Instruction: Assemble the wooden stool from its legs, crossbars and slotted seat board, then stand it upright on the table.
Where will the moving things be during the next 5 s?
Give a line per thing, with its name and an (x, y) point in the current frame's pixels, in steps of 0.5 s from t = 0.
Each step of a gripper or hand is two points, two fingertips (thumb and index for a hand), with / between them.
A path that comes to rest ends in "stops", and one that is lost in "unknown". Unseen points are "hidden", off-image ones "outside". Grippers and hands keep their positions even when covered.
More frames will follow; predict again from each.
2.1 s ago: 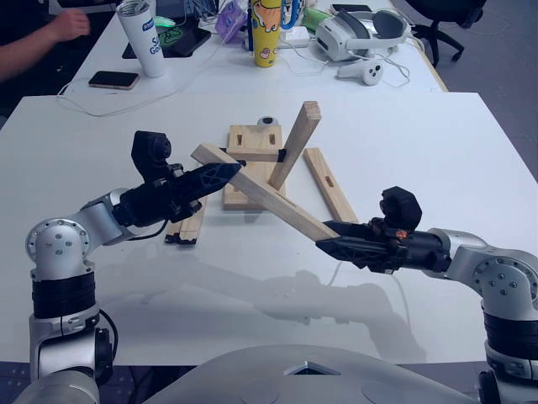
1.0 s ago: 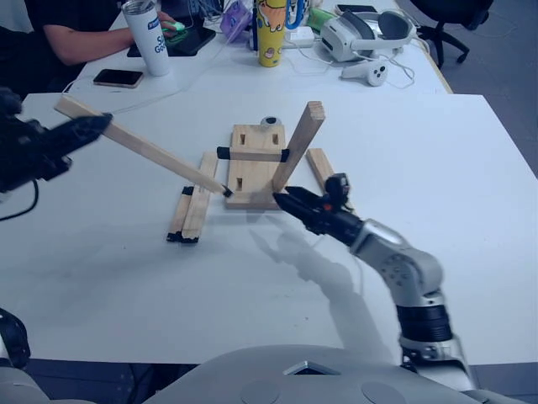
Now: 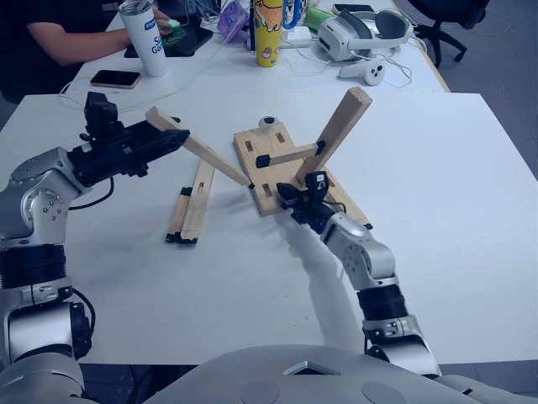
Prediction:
wooden stool leg: (200, 149) (219, 146) (225, 155) (230, 156) (234, 157) (239, 157) (248, 158) (255, 158) (261, 157) stops
left gripper: (190, 133)/(180, 120) (216, 127)/(208, 111) (224, 137)/(217, 120) (229, 141)/(222, 122) (235, 145)/(227, 125) (240, 149)/(232, 127) (252, 150)/(243, 129) (263, 150)/(254, 131) (271, 150)/(262, 130) (271, 159)/(263, 139) (263, 187)/(255, 168)
hand on the right: (161, 22)/(172, 25) (161, 22)/(172, 25) (161, 22)/(173, 25) (153, 19)/(164, 21) (145, 16)/(155, 17) (136, 13)/(146, 13) (142, 11)/(153, 10) (145, 11)/(156, 9) (142, 10)/(153, 9) (138, 8)/(148, 8) (135, 8)/(148, 9)

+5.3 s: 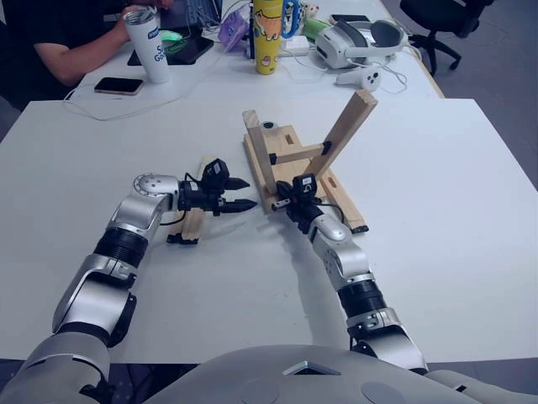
wooden stool leg: (261, 152) (263, 151) (262, 151) (263, 150) (264, 150) (248, 162) (238, 167) (237, 167) (233, 168) (213, 166) (205, 156)
slotted wooden seat board: (281, 169) (282, 168) (282, 167) (282, 164) (282, 162) (273, 170) (267, 175) (266, 175) (266, 176) (264, 181) (262, 182)
wooden stool leg: (339, 136) (343, 136) (343, 136) (342, 131) (343, 128) (330, 139) (321, 144) (320, 144) (318, 148) (306, 165) (291, 171)
black-tipped wooden crossbar: (298, 154) (301, 153) (300, 154) (301, 150) (301, 149) (288, 160) (279, 165) (278, 165) (275, 167) (260, 175) (249, 173)
left gripper: (257, 204)/(250, 185) (175, 12)/(163, 7) (329, 64)/(324, 59) (300, 53)/(295, 49) (255, 20)/(248, 18) (162, 81)/(156, 82) (181, 175)/(175, 172) (237, 227)/(235, 224) (245, 219)/(243, 217) (230, 210)/(228, 208) (215, 211)/(213, 208)
right gripper: (277, 182)/(281, 181) (278, 179)/(282, 178) (277, 178)/(282, 177) (277, 175)/(282, 174) (278, 174)/(282, 173) (266, 185)/(270, 183) (296, 209)/(299, 207) (322, 167)/(325, 164) (306, 160)/(309, 157) (281, 165)/(284, 162) (288, 169)/(291, 166)
hand on the right: (133, 8)/(148, 10) (133, 8)/(146, 9) (129, 7)/(141, 7) (129, 12)/(141, 12) (130, 16)/(142, 17) (137, 23)/(152, 25) (145, 33)/(158, 32) stops
hand on the left: (158, 4)/(168, 6) outside outside outside outside outside (101, 29)/(110, 24) (105, 19)/(114, 15) (106, 20)/(115, 15) (105, 24)/(113, 18) (107, 20)/(116, 12)

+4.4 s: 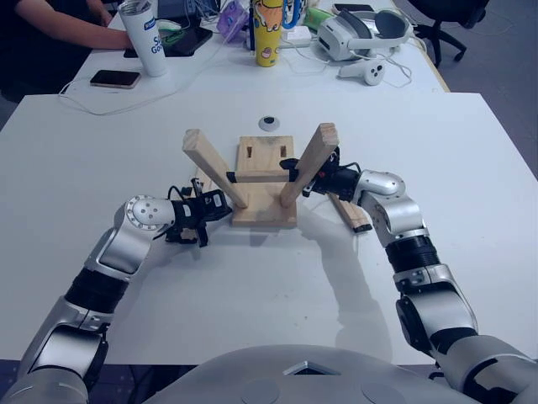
wooden stool leg: (215, 168) (206, 158) (200, 150) (197, 143) (192, 135) (195, 133) (198, 130) (210, 116) (245, 95) (259, 93) (277, 93)
wooden stool leg: (309, 164) (294, 170) (283, 174) (268, 175) (251, 176) (249, 175) (247, 174) (236, 167) (208, 136) (214, 129) (222, 120)
black-tipped wooden crossbar: (262, 176) (251, 173) (243, 171) (236, 169) (227, 166) (226, 163) (224, 159) (225, 143) (232, 124) (241, 119) (253, 115)
left gripper: (233, 210)/(231, 208) (218, 211)/(216, 208) (219, 218)/(217, 215) (231, 199)/(229, 196) (232, 181)/(230, 177) (240, 213)/(238, 209) (249, 245)/(246, 242) (247, 221)/(245, 218) (235, 191)/(234, 188) (239, 185)/(237, 182) (242, 180)/(240, 177)
right gripper: (280, 164)/(282, 161) (287, 168)/(289, 165) (292, 173)/(294, 170) (276, 186)/(278, 182) (265, 194)/(266, 191) (282, 180)/(283, 177) (298, 166)/(300, 162) (304, 175)/(306, 172) (288, 198)/(290, 194) (304, 182)/(306, 179) (316, 174)/(318, 170)
hand on the right: (147, 35)/(160, 35) (147, 36)/(159, 35) (147, 36)/(159, 35) (145, 36)/(158, 35) (143, 36)/(156, 35) (143, 32)/(156, 32) (143, 27)/(156, 28) (143, 27)/(156, 28) (140, 24)/(152, 25) stops
hand on the left: (104, 25)/(113, 19) (107, 21)/(115, 13) (109, 18)/(118, 9) (106, 23)/(115, 15) (101, 28)/(111, 20) (105, 27)/(114, 19) (108, 26)/(116, 19) (108, 27)/(116, 19) (109, 23)/(118, 15) stops

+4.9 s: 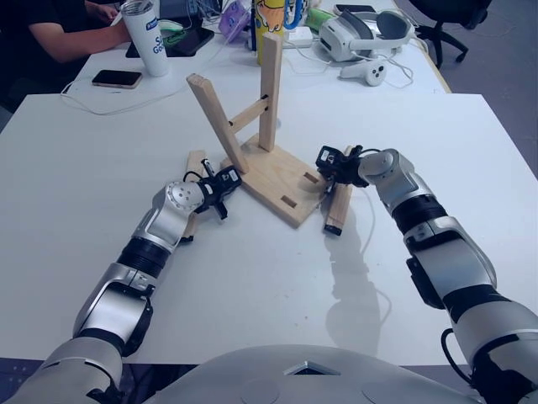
wooden stool leg: (270, 92) (304, 100) (320, 105) (324, 107) stops
wooden stool leg: (218, 123) (237, 106) (247, 100) stops
black-tipped wooden crossbar: (248, 115) (271, 112) (283, 111) stops
left gripper: (241, 181)/(240, 178) (245, 177)/(243, 173) (236, 172)/(231, 168) (218, 167)/(208, 162) (192, 166)/(173, 162) (175, 186)/(151, 187) (180, 198)/(157, 201) (181, 204)/(160, 203) (183, 209)/(162, 206) (184, 212)/(165, 207) (181, 207)/(166, 202)
right gripper: (318, 169)/(319, 166) (308, 191)/(310, 188) (313, 189)/(316, 186) (327, 171)/(332, 168) (333, 170)/(342, 167) (330, 170)/(343, 166) (325, 171)/(337, 167) (323, 175)/(336, 172) (321, 179)/(334, 176) (323, 181)/(335, 178) (328, 178)/(341, 175)

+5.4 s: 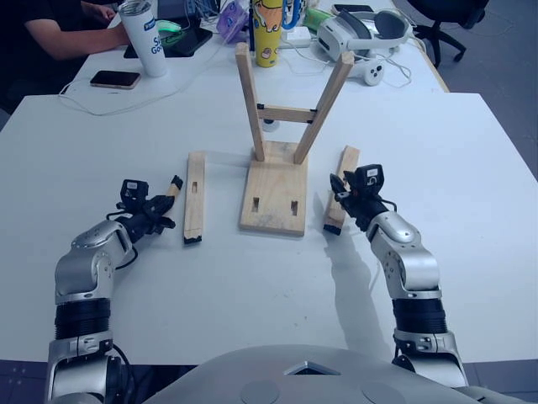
black-tipped wooden crossbar: (166, 201) (166, 160) (235, 161) (254, 178) (260, 185) (264, 186) (285, 180) (344, 165) (400, 160) (379, 164) (376, 167)
left gripper: (174, 198)/(164, 195) (172, 155)/(163, 153) (240, 152)/(235, 151) (260, 171)/(254, 168) (267, 176)/(261, 174) (268, 174)/(263, 172) (247, 166)/(242, 164) (223, 168)/(216, 166) (246, 175)/(238, 172) (250, 177)/(241, 175) (251, 175)/(242, 173)
right gripper: (330, 174)/(344, 171) (319, 165)/(331, 162) (296, 144)/(303, 144) (286, 134)/(297, 135) (272, 149)/(280, 140) (272, 150)/(281, 143) (292, 147)/(303, 140) (357, 139)/(368, 134) (424, 139)/(434, 140) (401, 145)/(411, 145) (396, 147)/(406, 147)

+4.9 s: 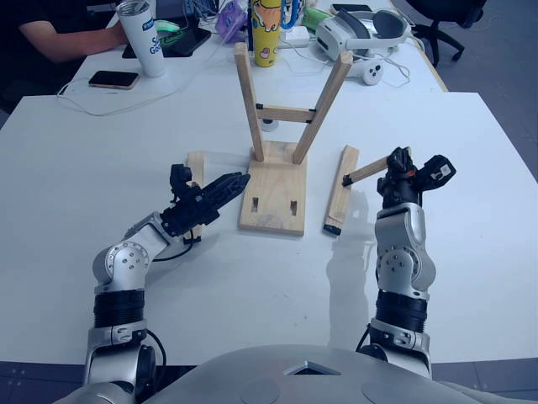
black-tipped wooden crossbar: (377, 167) (369, 163) (362, 159) (359, 160) (358, 160) (357, 159) (356, 159) (355, 159) stops
left gripper: (250, 175)/(242, 173) (252, 176)/(243, 173) (254, 176)/(244, 174) (254, 175)/(244, 172) (254, 174)/(243, 171) (254, 175)/(243, 172) (255, 180)/(245, 178) (258, 182)/(248, 180) (261, 181)/(251, 178) (262, 178)/(251, 176) (253, 173)/(242, 171)
right gripper: (398, 148)/(408, 148) (384, 141)/(393, 140) (371, 136)/(381, 134) (364, 137)/(375, 137) (357, 147)/(373, 148) (360, 135)/(378, 135) (391, 49)/(407, 49) (417, 0)/(430, 0) (429, 0)/(441, 0) (424, 19)/(434, 19) (363, 96)/(370, 97)

